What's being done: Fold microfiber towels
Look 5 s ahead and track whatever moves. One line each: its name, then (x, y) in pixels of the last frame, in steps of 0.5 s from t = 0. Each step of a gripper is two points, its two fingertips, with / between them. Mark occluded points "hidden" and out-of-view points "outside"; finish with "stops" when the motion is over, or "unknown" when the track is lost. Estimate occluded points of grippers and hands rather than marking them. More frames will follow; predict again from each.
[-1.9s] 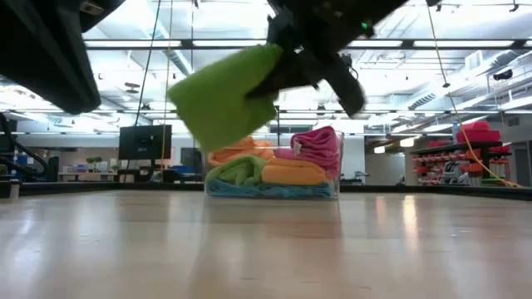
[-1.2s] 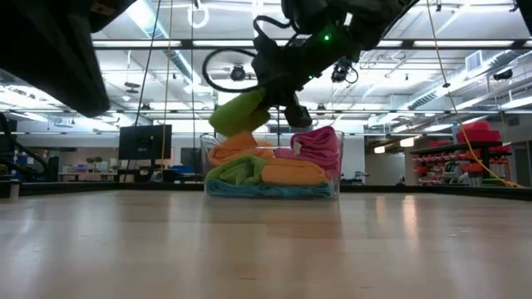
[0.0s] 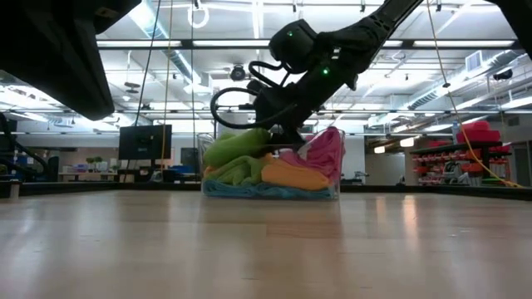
folded green towel: (237, 148) (236, 139) (238, 138) (238, 141) (242, 151) (247, 150) (247, 143) (247, 147) (246, 153) (246, 148) (246, 145)
robot's left gripper: (105, 114)/(99, 115) (102, 115)/(98, 116) (101, 115)/(98, 116) (105, 116)/(103, 117) (100, 115)/(96, 116) (102, 113)/(96, 115) (102, 113)/(98, 113) (102, 111)/(100, 112) (105, 110)/(101, 111) (107, 107)/(103, 107) (143, 61)/(142, 61)
robot's right gripper: (254, 156)/(247, 146) (267, 135)/(254, 115) (254, 75)/(249, 66) (220, 106)/(224, 104) (239, 156)/(244, 155) (240, 146)/(246, 145) (241, 108)/(248, 109) (235, 114)/(237, 114) (250, 156)/(251, 155) (249, 135)/(251, 135) (269, 99)/(270, 100)

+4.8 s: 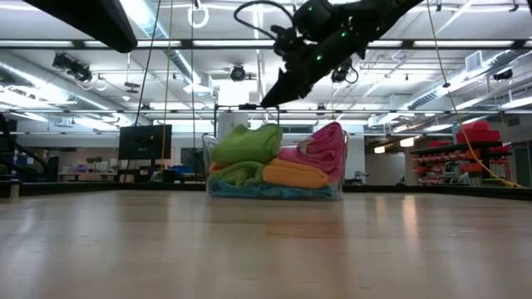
robot's left gripper: (133, 49)/(130, 50) (158, 35)/(157, 35) (174, 50)/(174, 50) (162, 59)/(162, 59) (146, 72)/(146, 71) (140, 69)/(140, 69) (140, 45)/(139, 42) stops
robot's right gripper: (259, 106)/(260, 107) (283, 81)/(283, 83) (325, 46)/(323, 50) (376, 57)/(373, 61) (393, 55)/(389, 59) (386, 80)/(383, 82) (387, 91)/(385, 92) stops

